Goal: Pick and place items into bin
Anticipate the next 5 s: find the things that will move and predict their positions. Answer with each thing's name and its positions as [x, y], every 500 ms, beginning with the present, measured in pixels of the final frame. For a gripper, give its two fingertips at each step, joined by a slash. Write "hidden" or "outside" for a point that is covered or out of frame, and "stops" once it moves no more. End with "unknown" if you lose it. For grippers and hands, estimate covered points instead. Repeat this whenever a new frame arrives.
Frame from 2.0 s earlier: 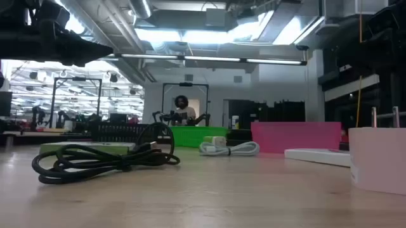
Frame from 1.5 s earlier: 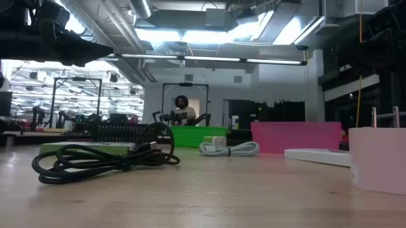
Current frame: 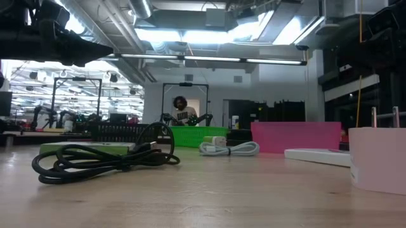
robot's left gripper: [113, 52]/[113, 52] [113, 52]/[113, 52] [113, 52]/[113, 52] [113, 52]/[113, 52] [113, 52]/[113, 52] [113, 52]/[113, 52] [113, 52]/[113, 52] [113, 52]/[113, 52] [110, 60]/[110, 60] [117, 65]/[117, 65] [124, 61]/[124, 61]
robot's right gripper: [342, 54]/[342, 54] [342, 54]/[342, 54] [342, 54]/[342, 54] [342, 54]/[342, 54] [342, 54]/[342, 54] [342, 54]/[342, 54] [342, 54]/[342, 54] [342, 54]/[342, 54] [332, 57]/[332, 57] stops

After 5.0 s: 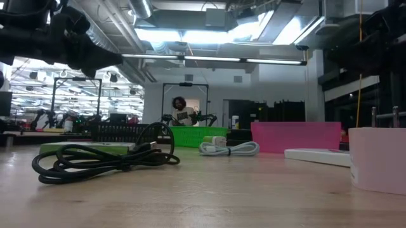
robot's left gripper: [124, 61]/[124, 61] [129, 56]/[129, 56] [132, 51]/[132, 51] [142, 45]/[142, 45] [159, 55]/[159, 55] [168, 57]/[168, 57] [184, 64]/[184, 64] [214, 62]/[214, 62] [219, 59]/[219, 59] [218, 65]/[218, 65] [218, 65]/[218, 65]
robot's right gripper: [330, 58]/[330, 58] [331, 58]/[331, 58] [331, 58]/[331, 58] [331, 58]/[331, 58] [346, 52]/[346, 52] [343, 51]/[343, 51] [343, 26]/[343, 26] [336, 35]/[336, 35] [348, 60]/[348, 60] [370, 107]/[370, 107] [388, 134]/[388, 134]

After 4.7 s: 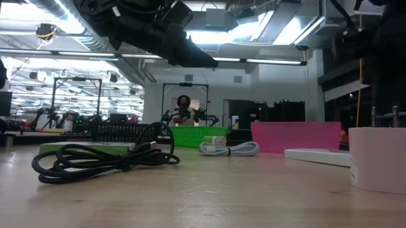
flat white product box: [330, 157] [330, 157] [330, 156] [331, 153] [330, 153] [324, 153] [314, 153] [304, 153] [298, 152] [292, 151] [291, 151]
robot's left gripper: [218, 65]/[218, 65] [218, 65]/[218, 65] [217, 66]/[217, 66] [217, 66]/[217, 66] [217, 67]/[217, 67] [218, 65]/[218, 65] [218, 64]/[218, 64] [222, 89]/[226, 79] [236, 97]/[242, 79] [246, 126]/[257, 107] [235, 136]/[248, 121]
robot's right gripper: [386, 120]/[386, 120] [392, 140]/[392, 140] [394, 161]/[394, 161] [402, 172]/[402, 172] [400, 172]/[400, 172] [391, 171]/[391, 171] [374, 165]/[374, 165] [351, 162]/[351, 162] [342, 168]/[342, 168] stops

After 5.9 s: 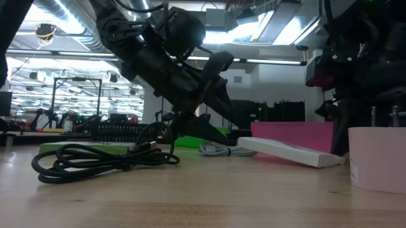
flat white product box: [290, 152] [285, 154] [277, 152] [277, 148] [276, 148] [275, 141] [249, 110] [226, 85] [203, 62] [199, 78] [195, 94]
robot's left gripper: [229, 143]/[243, 128] [229, 144]/[244, 128] [227, 147]/[242, 130] [245, 159]/[261, 140] [251, 155]/[265, 139] [259, 136]/[263, 130] [236, 105]/[238, 102] [213, 64]/[214, 62] [195, 60]/[196, 58] [191, 71]/[192, 70] [189, 91]/[190, 89]
robot's right gripper: [341, 165]/[341, 165] [334, 161]/[334, 161] [330, 171]/[330, 171] [330, 171]/[330, 171] [330, 171]/[330, 171] [327, 170]/[327, 170] [314, 133]/[314, 133] [298, 83]/[298, 83] [283, 55]/[283, 55] [273, 58]/[273, 58] [271, 62]/[271, 62]

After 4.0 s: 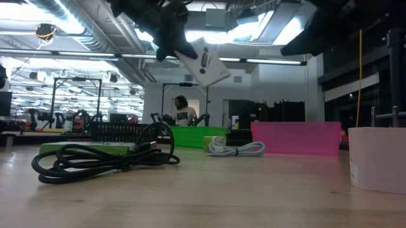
flat white product box: [203, 62] [199, 78] [195, 94] [195, 107] [197, 110] [198, 113] [199, 116] [199, 117] [197, 122] [197, 124] [196, 126]
robot's left gripper: [195, 60]/[196, 58] [191, 71]/[192, 70] [189, 91]/[190, 89] [190, 105]/[192, 104] [191, 105]/[192, 104] [192, 107]/[193, 106] [194, 113]/[195, 111] [193, 114]/[195, 112] [193, 113]/[197, 110] [191, 114]/[195, 112] [191, 115]/[194, 113]
robot's right gripper: [283, 55]/[283, 55] [273, 58]/[273, 58] [271, 62]/[271, 62] [271, 62]/[271, 62] [271, 62]/[271, 62] [270, 60]/[270, 60] stops

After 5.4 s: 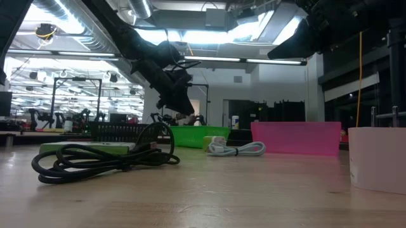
robot's left gripper: [190, 115]/[193, 113] [185, 72]/[186, 71] [164, 49]/[164, 49] [133, 73]/[133, 73] [122, 80]/[122, 81] [106, 94]/[108, 96] [97, 114]/[99, 116] [92, 130]/[94, 131] [88, 140]/[89, 142] stops

